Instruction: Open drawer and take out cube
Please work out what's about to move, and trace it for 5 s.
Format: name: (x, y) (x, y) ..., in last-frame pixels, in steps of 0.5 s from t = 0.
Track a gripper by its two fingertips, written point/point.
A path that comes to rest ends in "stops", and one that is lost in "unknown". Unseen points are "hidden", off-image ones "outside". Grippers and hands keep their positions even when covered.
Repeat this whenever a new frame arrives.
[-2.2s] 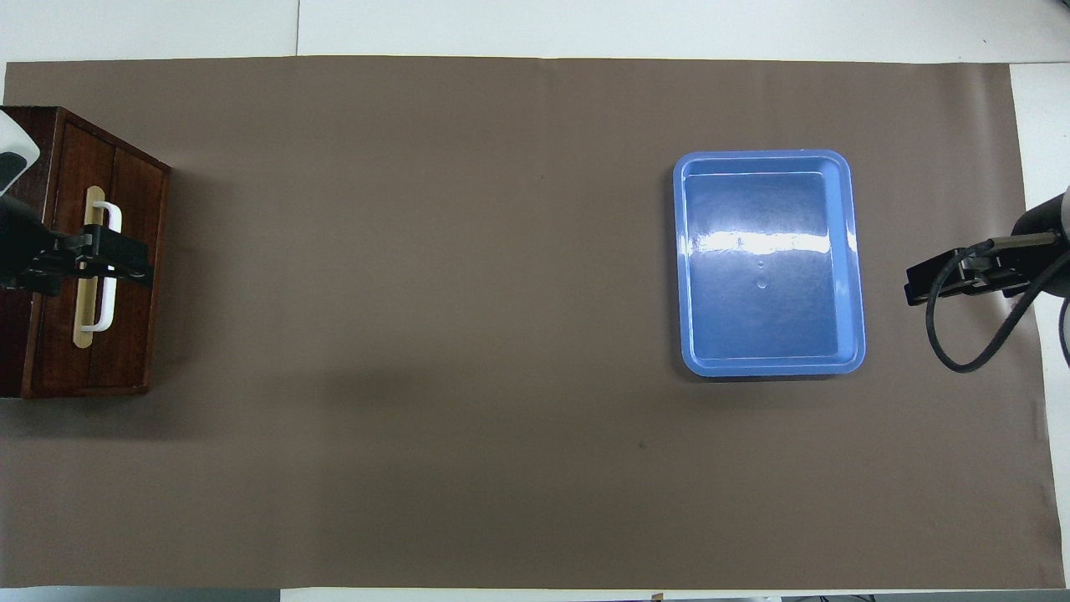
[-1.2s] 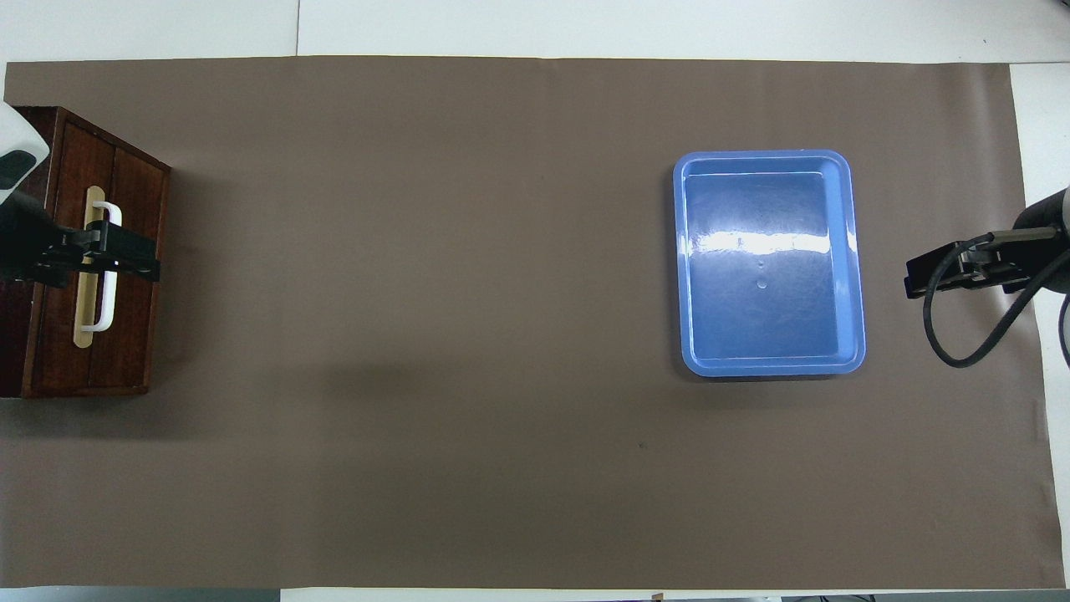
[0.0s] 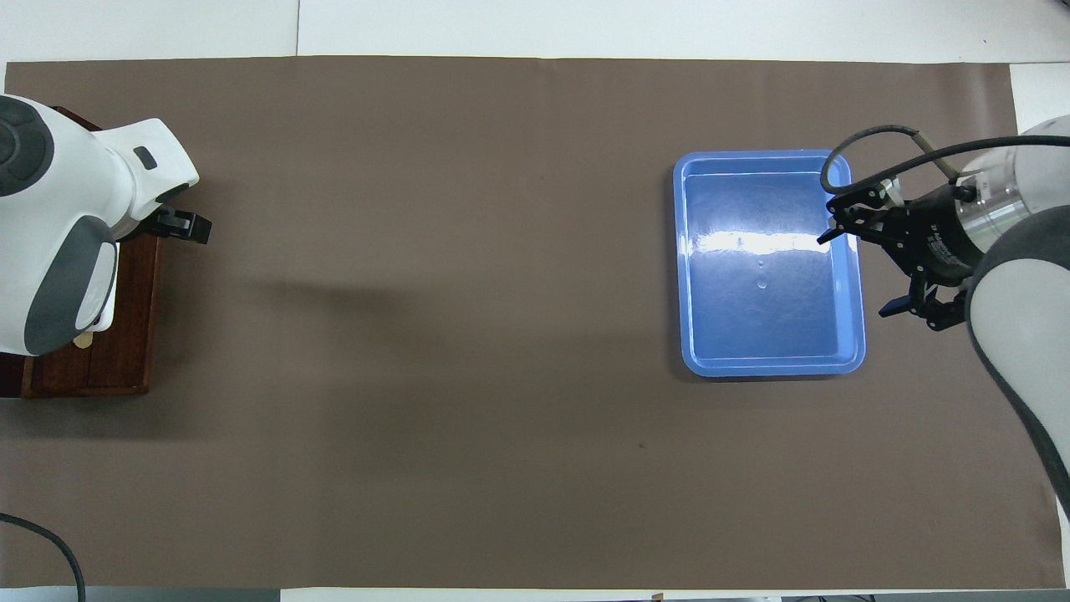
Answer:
wooden drawer with white handle: (67, 258) (67, 258) (67, 258) (81, 257) (109, 256) (122, 256) stops
robot's left gripper: (185, 230)/(104, 211) (176, 238)/(97, 227) (176, 246)/(101, 237) (200, 242)/(129, 233) (288, 239)/(219, 230) (294, 237)/(225, 228) (266, 198)/(187, 201) (159, 161)/(95, 208) (118, 182)/(97, 251) (116, 214)/(105, 283) (119, 225)/(110, 291)
robot's right gripper: (889, 305)/(830, 240) (797, 302)/(761, 233) (743, 310)/(725, 239) (692, 307)/(680, 236) (656, 304)/(647, 232) (640, 305)/(631, 233) (624, 309)/(611, 239) (603, 305)/(589, 235) stops

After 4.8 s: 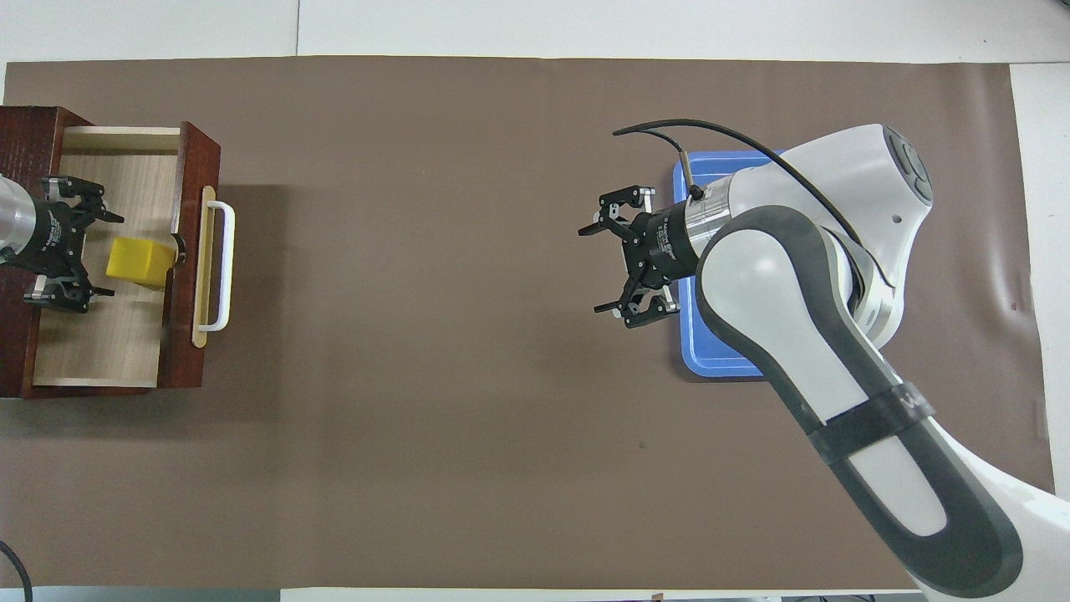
yellow cube: (140, 261) (139, 257) (137, 254) (131, 247) (130, 227) (269, 236) (380, 263) (424, 257) (430, 238) (448, 248) (454, 251)
robot's left gripper: (112, 220)/(104, 288) (122, 226)/(114, 289) (126, 237)/(122, 276) (112, 225)/(108, 265) (111, 201)/(105, 246) (242, 213)/(243, 258) (360, 246)/(364, 290) (400, 238)/(404, 280) (403, 221)/(410, 262) (420, 229)/(426, 270) (428, 232)/(433, 274)
robot's right gripper: (598, 305)/(583, 235) (599, 305)/(584, 235) (599, 305)/(585, 235) (600, 304)/(585, 235) (600, 304)/(585, 235) (597, 305)/(585, 235) (543, 302)/(534, 231) (508, 290)/(501, 219) (493, 287)/(484, 214) (487, 282)/(477, 209) (484, 283)/(475, 210)

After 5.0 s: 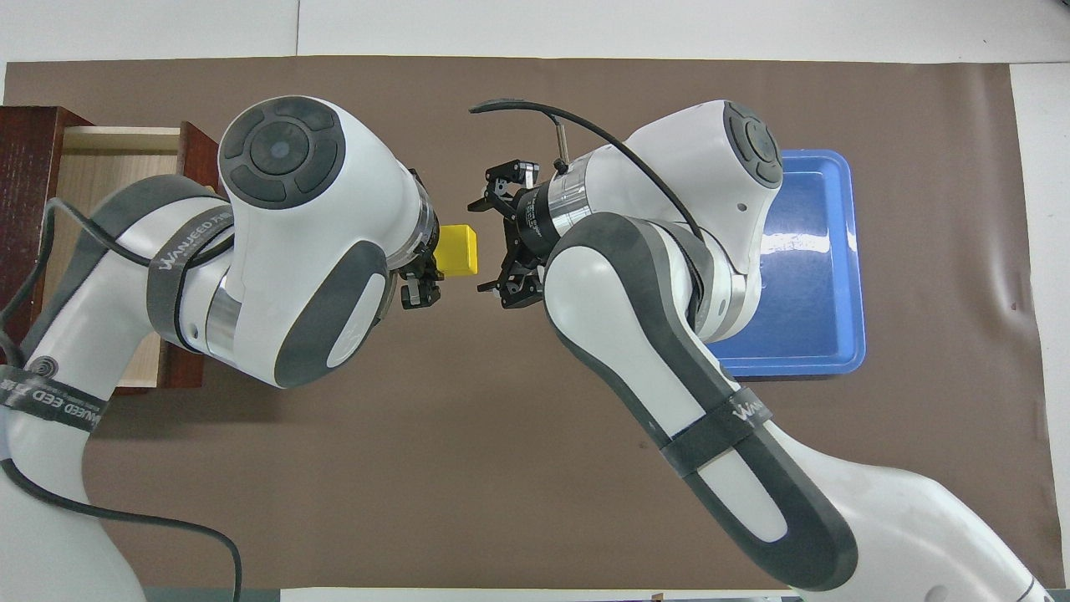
yellow cube: (455, 251) (456, 251) (458, 251) (460, 251) (475, 245) (574, 230) (771, 220) (775, 253) (773, 264) (770, 272) (767, 274)
wooden drawer with white handle: (122, 256) (122, 256) (122, 256) (122, 256) (122, 256) (121, 257) (117, 259) (86, 258) (67, 258) stops
robot's left gripper: (428, 232)/(433, 273) (428, 231)/(433, 273) (430, 233)/(435, 275) (432, 234)/(438, 275) (376, 205)/(387, 276) (265, 212)/(263, 280) (188, 204)/(179, 272) (118, 199)/(107, 269) (70, 205)/(61, 275) (66, 207)/(42, 277) (97, 248)/(21, 299)
robot's right gripper: (483, 284)/(474, 211) (471, 294)/(462, 222) (467, 282)/(461, 231) (468, 274)/(463, 232) (470, 275)/(465, 233) (573, 242)/(567, 199) (778, 242)/(773, 204) (782, 273)/(776, 238) (777, 282)/(772, 248) (774, 291)/(769, 257) (771, 293)/(766, 258)

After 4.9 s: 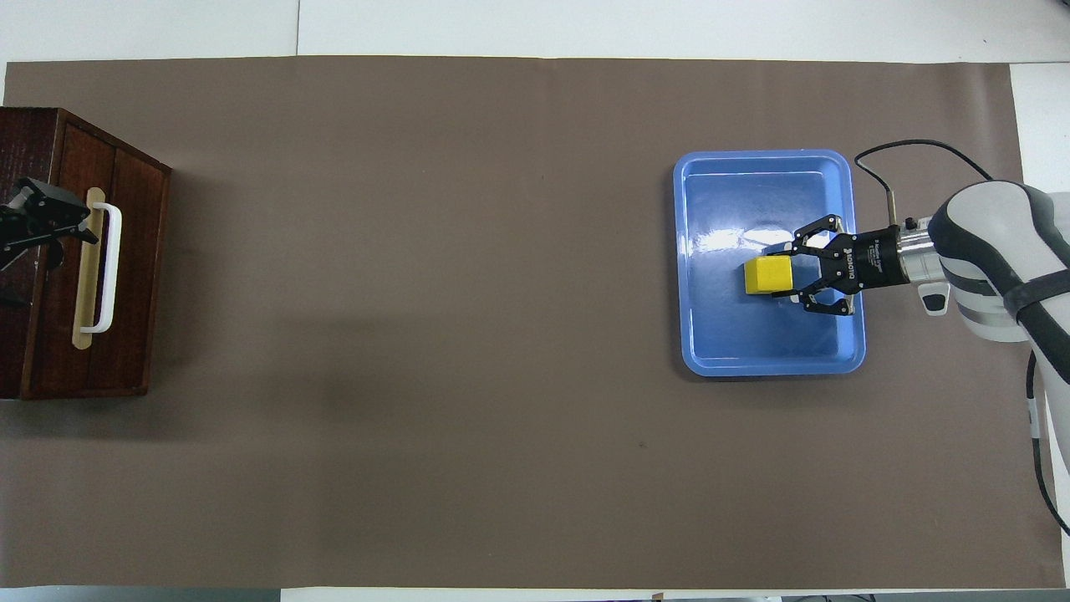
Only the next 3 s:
robot's left gripper: (85, 238)/(17, 295) (141, 282)/(55, 305) (150, 287)/(63, 305) (151, 292)/(62, 306) (145, 288)/(56, 302) (145, 279)/(57, 292) (148, 266)/(61, 278)
robot's right gripper: (772, 292)/(767, 259) (776, 301)/(769, 246) (800, 295)/(779, 232) (866, 297)/(816, 235) (966, 296)/(882, 265) (991, 284)/(903, 277) (1001, 275)/(911, 275)

